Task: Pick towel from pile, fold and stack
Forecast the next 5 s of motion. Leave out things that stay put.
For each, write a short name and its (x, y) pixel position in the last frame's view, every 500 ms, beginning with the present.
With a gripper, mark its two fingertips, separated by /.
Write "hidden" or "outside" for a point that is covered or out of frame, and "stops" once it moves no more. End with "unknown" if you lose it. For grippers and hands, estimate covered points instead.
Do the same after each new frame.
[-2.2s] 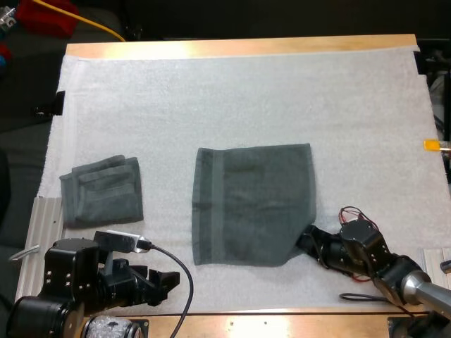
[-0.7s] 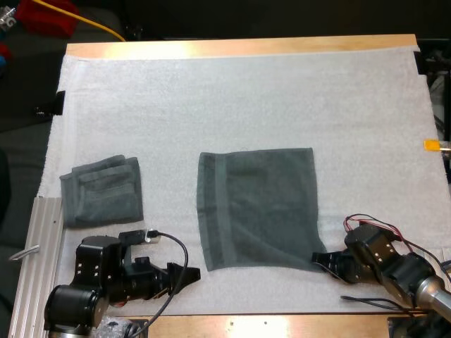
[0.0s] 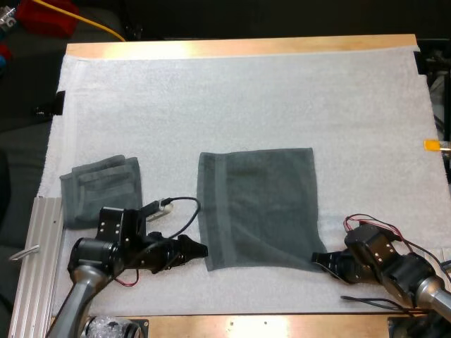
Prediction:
dark grey-green towel: (259, 209) (259, 209) (259, 209) (259, 209) (259, 209) (259, 210) (259, 215) (257, 224) (257, 222) (255, 208) (255, 198)
robot's left gripper: (189, 257)/(208, 244) (196, 265)/(217, 252) (208, 269)/(228, 254) (218, 271)/(238, 257) (219, 267)/(228, 262) (217, 269)/(217, 269) (213, 264)/(214, 264) (204, 278)/(204, 278) (209, 271)/(210, 271) (218, 227)/(218, 227) (209, 198)/(210, 198)
robot's right gripper: (327, 262)/(328, 262) (327, 262)/(328, 262) (327, 262)/(328, 262) (327, 262)/(328, 262) (327, 262)/(328, 262) (327, 262)/(327, 262) (325, 247)/(326, 247) (322, 267)/(323, 267) (313, 254)/(313, 254) (308, 215)/(309, 215) (305, 184)/(305, 184)

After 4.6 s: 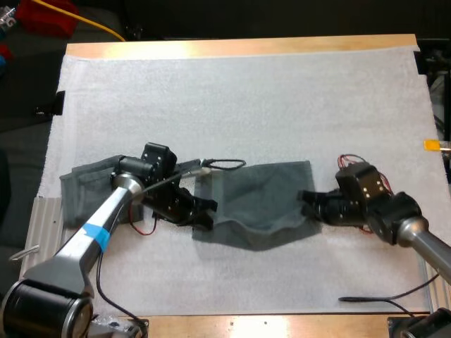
dark grey-green towel: (255, 205) (255, 196) stops
robot's left gripper: (215, 220)/(216, 220) (209, 194)/(209, 194) (215, 185)/(216, 184) (217, 182)/(217, 182) (209, 189)/(216, 185) (205, 189)/(226, 178) (200, 178)/(222, 169) (191, 187)/(214, 182) (174, 206)/(200, 206) (164, 211)/(192, 211) (165, 201)/(192, 201)
robot's right gripper: (307, 207)/(308, 207) (303, 181)/(304, 181) (306, 174)/(307, 174) (312, 172)/(312, 172) (310, 169)/(310, 169) (289, 154)/(314, 157) (292, 162)/(319, 159) (303, 178)/(332, 173) (312, 187)/(342, 180) (323, 184)/(354, 175) (354, 165)/(385, 160)

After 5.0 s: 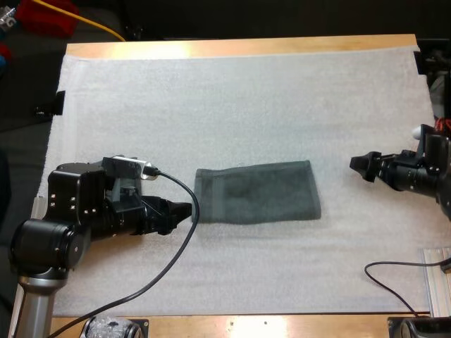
dark grey-green towel: (256, 194) (256, 194) (256, 194) (256, 194) (256, 194) (256, 194) (256, 194) (256, 194) (266, 193) (276, 192) (269, 193)
robot's right gripper: (354, 165)/(385, 160) (339, 164)/(363, 160) (324, 176)/(341, 176) (316, 186)/(332, 189) (307, 188)/(325, 191) (289, 190)/(309, 193) (283, 192)/(299, 195) (300, 194)/(301, 194) (326, 190)/(328, 190) (319, 185)/(321, 184) (272, 183)/(273, 182)

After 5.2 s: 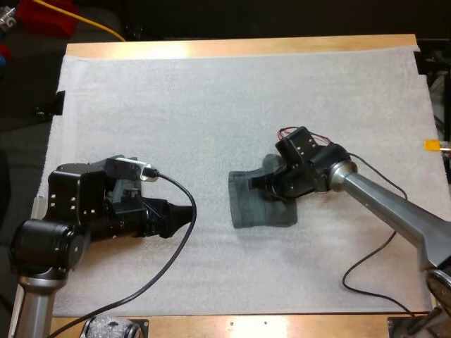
robot's left gripper: (171, 204)/(197, 204) (171, 204)/(197, 204) (171, 204)/(197, 204) (171, 204)/(197, 204) (171, 204)/(197, 204) (171, 204)/(197, 204) (171, 204)/(197, 204) (171, 200)/(196, 201) (176, 206)/(201, 203) (188, 201)/(210, 190) (202, 202)/(222, 188)
robot's right gripper: (268, 189)/(269, 188) (258, 194)/(260, 194) (249, 198)/(260, 196) (230, 197)/(249, 194) (225, 209)/(241, 206) (222, 217)/(240, 212) (232, 199)/(252, 189) (245, 192)/(270, 176) (252, 198)/(280, 179) stops

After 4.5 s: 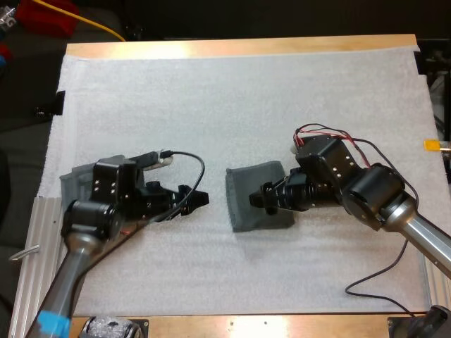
dark grey-green towel: (259, 197) (259, 197) (259, 197) (259, 197) (260, 197) (262, 197) (257, 198) (227, 193) (186, 181) (144, 178) (118, 184)
robot's left gripper: (188, 201)/(210, 190) (202, 202)/(222, 188) (219, 208)/(239, 194) (225, 205)/(244, 189) (246, 203)/(267, 187) (249, 204)/(269, 188) (255, 201)/(257, 200) (228, 178)/(230, 177) (191, 171)/(193, 170) (140, 174)/(142, 173) (109, 177)/(111, 176)

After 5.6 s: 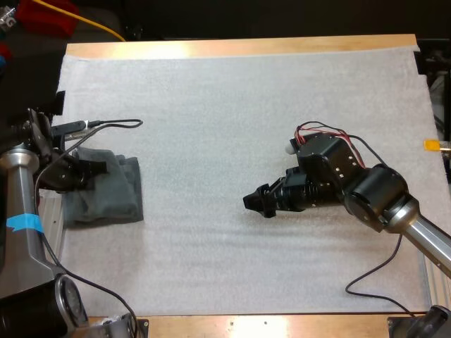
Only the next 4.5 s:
dark grey-green towel: (104, 186) (100, 191) (97, 195) stops
robot's left gripper: (85, 178)/(93, 175) (47, 188)/(81, 178) (61, 180)/(95, 170) (74, 185)/(107, 175) (86, 204)/(117, 194) (92, 206)/(122, 196) (78, 172)/(110, 162) (79, 164)/(110, 153) (93, 177)/(122, 166) (91, 162)/(119, 151)

